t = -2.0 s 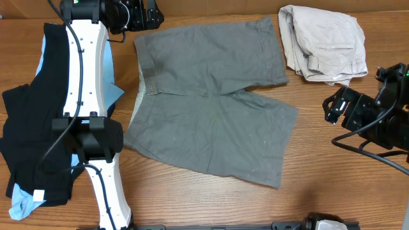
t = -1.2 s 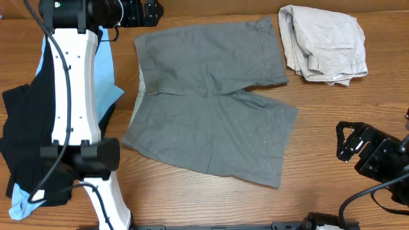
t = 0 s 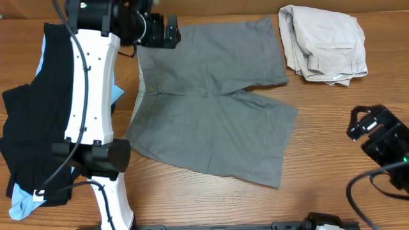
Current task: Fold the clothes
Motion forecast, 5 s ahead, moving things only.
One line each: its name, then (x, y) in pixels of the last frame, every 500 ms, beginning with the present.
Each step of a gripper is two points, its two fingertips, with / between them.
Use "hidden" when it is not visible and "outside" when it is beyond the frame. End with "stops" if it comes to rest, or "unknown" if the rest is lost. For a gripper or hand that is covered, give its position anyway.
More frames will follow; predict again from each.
grey shorts: (213, 102) (213, 102) (213, 102) (213, 102) (213, 102) (213, 102) (211, 101) (210, 96) (210, 94) (207, 99) (207, 91)
robot's left gripper: (148, 40)/(180, 39) (150, 63)/(185, 62) (137, 86)/(171, 84) (124, 136)/(143, 122) (126, 144)/(137, 132) (133, 135)/(134, 135) (133, 135)/(133, 135) (129, 123)/(129, 123) (127, 124)/(127, 124) (117, 125)/(117, 124) (119, 102)/(119, 102)
robot's right gripper: (354, 110)/(386, 138) (297, 91)/(325, 113) (284, 126)/(310, 150) (258, 156)/(283, 179) (255, 161)/(278, 185) (256, 179)/(270, 195) (264, 179)/(265, 180) (287, 151)/(288, 151) (306, 140)/(306, 141) (294, 106)/(294, 107) (267, 60)/(267, 60)

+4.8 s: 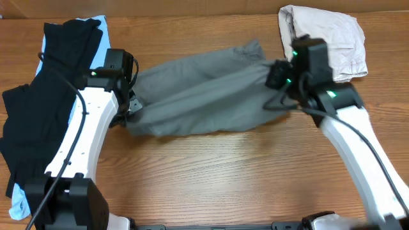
grey shorts: (207, 95) (206, 86) (204, 81) (201, 78) (202, 79) (207, 86) (215, 97) (217, 99) (218, 99) (214, 102) (191, 102)
robot's left gripper: (121, 116)/(121, 116) (115, 85)/(115, 84) (102, 63)/(125, 44) (110, 79)/(140, 68) (113, 81)/(143, 73) (126, 88)/(156, 82) (129, 88)/(158, 83) (131, 100)/(154, 95) (147, 91)/(160, 90) (149, 97)/(149, 97) (127, 75)/(127, 75)
robot's right gripper: (274, 69)/(275, 69) (264, 50)/(264, 50) (247, 34)/(270, 42) (245, 60)/(272, 67) (242, 103)/(257, 105) (245, 119)/(265, 124) (254, 139)/(276, 145) (252, 119)/(281, 125) (251, 114)/(279, 119) (268, 96)/(269, 96) (261, 99)/(261, 99)

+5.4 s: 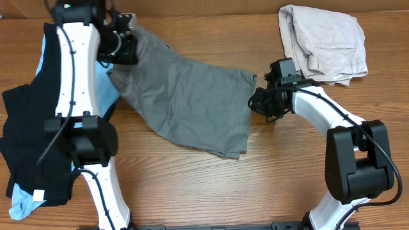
grey shorts: (185, 97) (203, 103) (220, 109) (224, 112) (224, 112) (224, 112) (224, 112) (219, 112) (246, 82) (283, 48) (314, 23)
robot's left gripper: (138, 62)/(139, 62) (187, 66)/(187, 66) (220, 80)/(220, 80) (234, 94)/(244, 99) (242, 64)/(268, 76) (160, 30)/(190, 32) (145, 34)/(178, 36) (146, 47)/(177, 48) (146, 49)/(177, 50) (147, 44)/(178, 46) (147, 40)/(178, 42)
robot's right gripper: (254, 108)/(254, 108) (250, 107)/(250, 107) (259, 96)/(259, 96) (304, 63)/(306, 64) (295, 78)/(311, 92) (253, 100)/(279, 111) (252, 103)/(272, 113) (252, 105)/(252, 106) (255, 74)/(256, 75) (322, 3)/(322, 3) outside

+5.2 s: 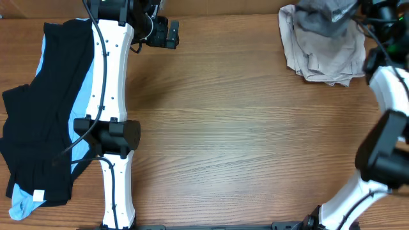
grey shorts: (326, 13) (323, 28) (325, 39) (326, 45) stops
robot's right gripper: outside (342, 33)/(342, 34) (340, 63)/(346, 81) (350, 46)/(371, 65) (332, 67)/(363, 78) (305, 87)/(344, 81) (291, 121)/(326, 114) (284, 129)/(315, 123) (285, 133)/(316, 128) stops

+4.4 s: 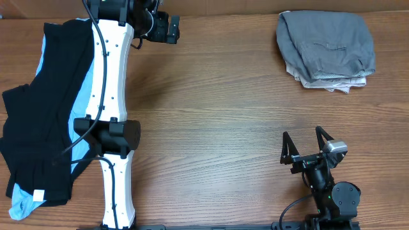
robot's left gripper: (148, 33)/(179, 35) (148, 33)/(179, 35) (148, 33)/(179, 35) (148, 33)/(179, 35) (148, 33)/(179, 35) (148, 33)/(179, 35) (148, 33)/(179, 35) (139, 26)/(172, 29) (116, 67)/(153, 75) (114, 121)/(150, 127) (114, 133)/(149, 138)

